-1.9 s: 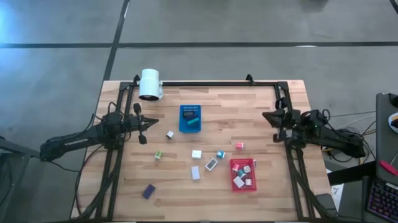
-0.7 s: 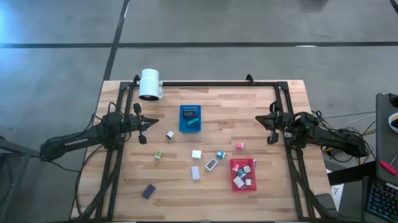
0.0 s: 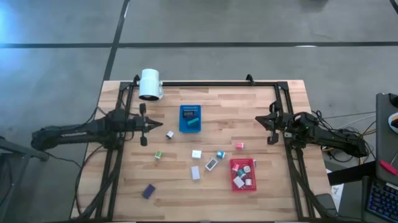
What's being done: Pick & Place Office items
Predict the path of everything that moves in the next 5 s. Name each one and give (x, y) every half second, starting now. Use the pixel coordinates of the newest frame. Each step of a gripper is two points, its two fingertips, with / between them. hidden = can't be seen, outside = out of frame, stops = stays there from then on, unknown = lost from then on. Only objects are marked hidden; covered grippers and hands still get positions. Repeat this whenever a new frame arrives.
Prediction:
white rectangular box: (195, 173) (195, 173) (195, 173) (195, 173) hidden hidden hidden (189, 161) (175, 140) (161, 119) (158, 115)
left gripper: (163, 123)/(163, 125) (186, 132)/(185, 133) (195, 148)/(193, 151) (197, 167)/(188, 168) (201, 172)/(189, 174) (201, 172)/(190, 174) (199, 172)/(192, 173) (193, 160)/(185, 162) (177, 138)/(174, 143) (162, 116)/(162, 123) (158, 113)/(160, 120)

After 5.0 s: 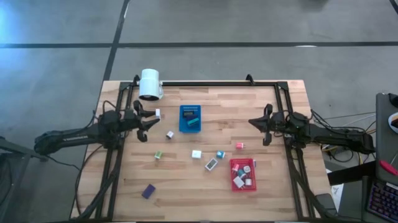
white rectangular box: (158, 115) (159, 117) (159, 117) (159, 117) (156, 109) (169, 101) (184, 103) (192, 110) (192, 113) stops
left gripper: (158, 113)/(160, 120) (159, 114)/(161, 122) (159, 115)/(161, 122) (159, 115)/(161, 122) (156, 106)/(158, 113) (169, 98)/(171, 106) (183, 100)/(185, 108) (192, 107)/(193, 115) (192, 109)/(193, 117) (190, 111)/(192, 118) (182, 109)/(183, 115)

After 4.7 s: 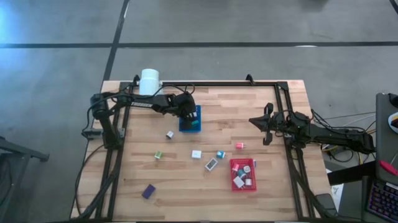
left gripper: (190, 110)/(192, 119) (177, 108)/(178, 113) (164, 105)/(164, 107) (155, 110)/(155, 111) (157, 114)/(157, 116) (159, 116)/(159, 117) stops
right gripper: (249, 120)/(249, 121) (249, 119)/(249, 120) (249, 118)/(249, 120) (249, 118)/(249, 120) (249, 118)/(249, 120) (248, 119)/(248, 120) (248, 119)/(248, 120) (248, 118)/(248, 119) (248, 114)/(248, 115) (238, 117)/(238, 118) (225, 129)/(225, 131)

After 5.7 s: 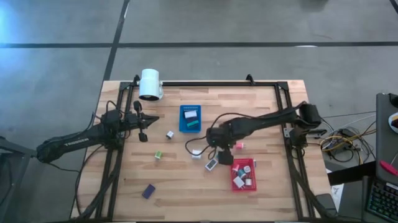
teal and white charger: hidden (221, 154) (221, 154) hidden hidden (215, 138) (239, 124) (254, 126) (262, 123) stops
right gripper: (216, 147)/(220, 153) (218, 148)/(220, 158) (220, 149)/(220, 159) (221, 150)/(220, 158) (220, 148)/(219, 155) (215, 134)/(214, 141) (238, 120)/(237, 129) (253, 122)/(252, 131) (260, 119)/(258, 127) stops

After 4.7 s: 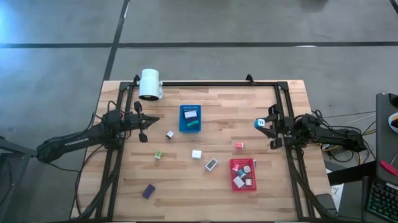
teal and white charger: (259, 123) (259, 123) (259, 123) (256, 121) (244, 140) (245, 157) (243, 169) hidden hidden hidden hidden
right gripper: (258, 120)/(256, 128) (258, 120)/(256, 128) (258, 120)/(256, 128) (255, 118)/(253, 126) (243, 136)/(244, 144) (244, 154)/(246, 161) (242, 166)/(244, 173) (240, 169)/(242, 176) (240, 169)/(242, 176) stops

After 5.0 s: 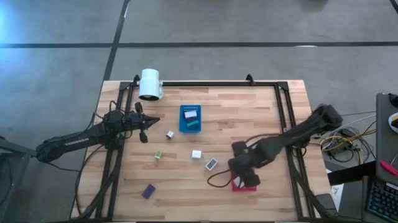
left gripper: (160, 118)/(160, 120) (160, 118)/(160, 120) (160, 118)/(160, 120) (160, 118)/(160, 120) (160, 118)/(160, 120) (160, 118)/(160, 120) (160, 117)/(160, 118) (178, 120)/(178, 121) (193, 132)/(193, 134) (208, 151)/(206, 154) (215, 163)/(209, 160)
right gripper: (236, 168)/(241, 178) (244, 152)/(246, 159) (251, 135)/(252, 140) (258, 119)/(258, 120) (257, 120)/(257, 121) (256, 121)/(256, 122) stops

